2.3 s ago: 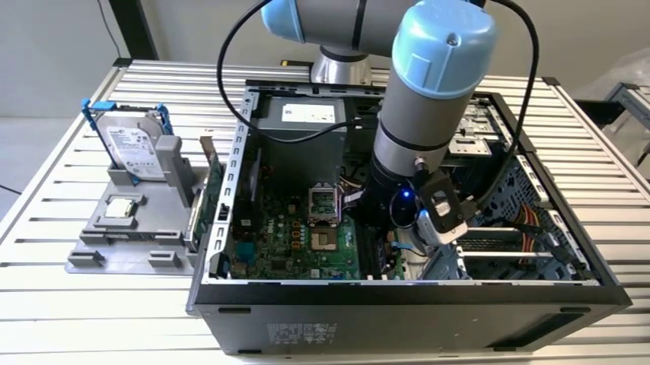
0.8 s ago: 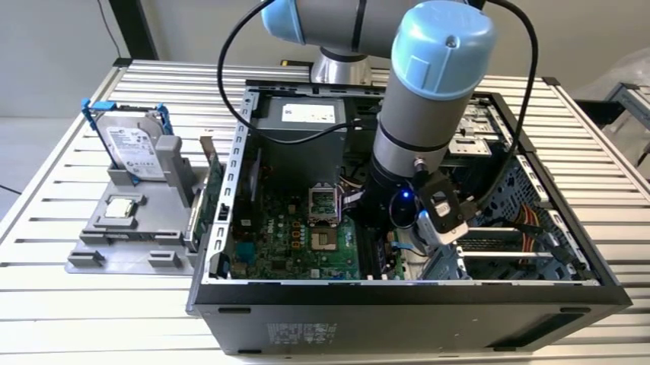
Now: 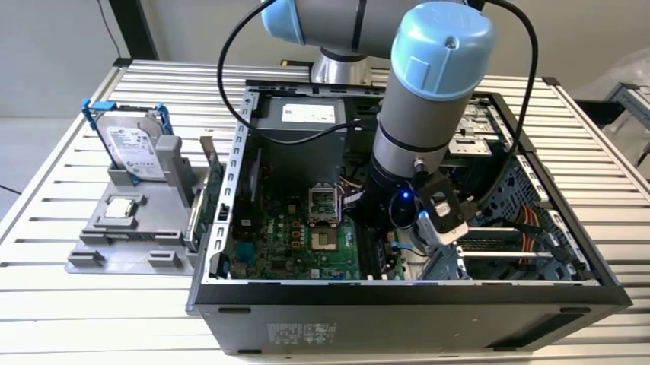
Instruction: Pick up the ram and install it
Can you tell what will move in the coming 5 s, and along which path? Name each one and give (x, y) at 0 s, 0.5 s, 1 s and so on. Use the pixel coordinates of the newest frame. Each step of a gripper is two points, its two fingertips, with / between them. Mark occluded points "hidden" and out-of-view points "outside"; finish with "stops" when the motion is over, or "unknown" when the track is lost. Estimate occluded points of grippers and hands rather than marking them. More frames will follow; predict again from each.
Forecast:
gripper: (379, 237)/(379, 237) (383, 237)/(375, 237) (409, 231)/(353, 230) (413, 223)/(355, 222) (414, 220)/(356, 219) (383, 225)/(383, 225) stops

